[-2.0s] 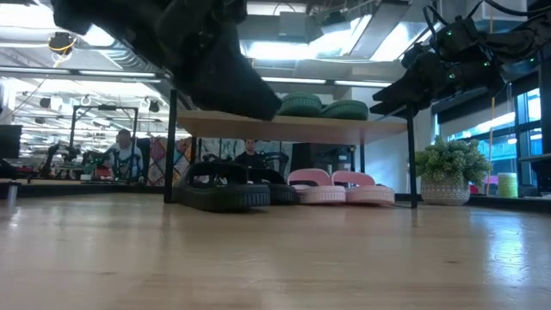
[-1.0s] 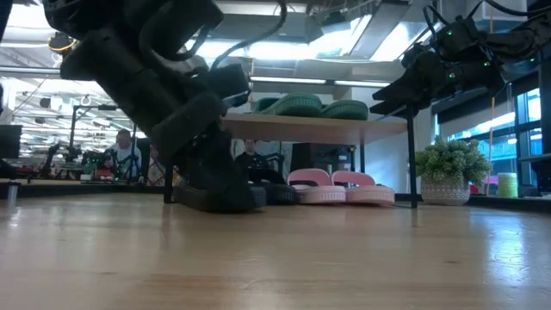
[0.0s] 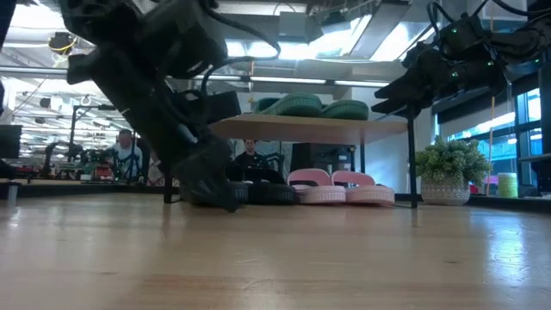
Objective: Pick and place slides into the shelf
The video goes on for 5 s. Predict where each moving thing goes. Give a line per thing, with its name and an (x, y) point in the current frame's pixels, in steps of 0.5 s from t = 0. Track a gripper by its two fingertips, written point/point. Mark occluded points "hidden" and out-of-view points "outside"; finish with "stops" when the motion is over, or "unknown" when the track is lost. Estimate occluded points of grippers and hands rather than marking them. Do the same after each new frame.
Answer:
black slide sandal: (213, 187) (212, 186) (211, 186) (211, 186) (211, 186) (211, 186) (211, 186) (210, 186) (208, 186) (204, 186) (200, 187)
robot's left gripper: (222, 203)/(231, 213) (217, 203)/(225, 214) (216, 204)/(224, 215) (213, 188)/(218, 200) (226, 160)/(238, 169) (246, 161)/(261, 164) (245, 174)/(260, 178) (237, 187)/(251, 193) (218, 195)/(231, 203) (200, 194)/(213, 203) (206, 190)/(219, 198)

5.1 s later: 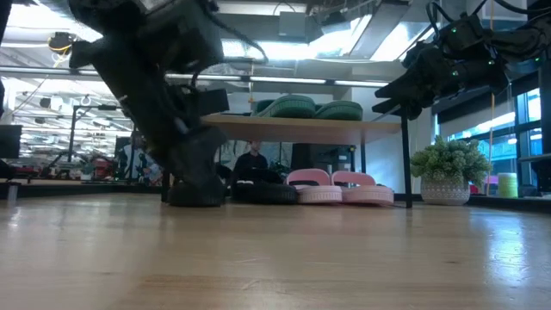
robot's left gripper: (208, 191)/(219, 197) (212, 167)/(222, 169) (190, 180)/(195, 185) (192, 177)/(199, 184) (192, 172)/(201, 180) (193, 171)/(202, 179) (206, 83)/(212, 77) (189, 113)/(177, 100) (194, 196)/(193, 201) (196, 193)/(199, 200) (219, 140)/(214, 133)
robot's right gripper: (374, 96)/(371, 110) (375, 96)/(371, 110) (375, 96)/(372, 110) (375, 97)/(372, 111) (375, 97)/(372, 111) (374, 95)/(371, 109) (373, 58)/(368, 75) (398, 37)/(382, 61) (403, 29)/(382, 55) (403, 30)/(383, 56) (401, 25)/(381, 50)

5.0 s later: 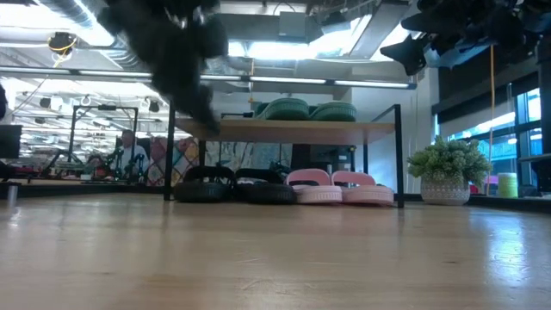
robot's left gripper: (219, 140)/(214, 133) (209, 54)/(207, 45) (167, 54)/(164, 44) (157, 56)/(152, 46) (151, 64)/(146, 53) (154, 84)/(150, 74) stops
robot's right gripper: (401, 25)/(381, 50) (401, 41)/(383, 60) (419, 30)/(404, 48) (439, 37)/(420, 56) (449, 39)/(428, 59) (449, 42)/(428, 62) (442, 60)/(422, 78) stops

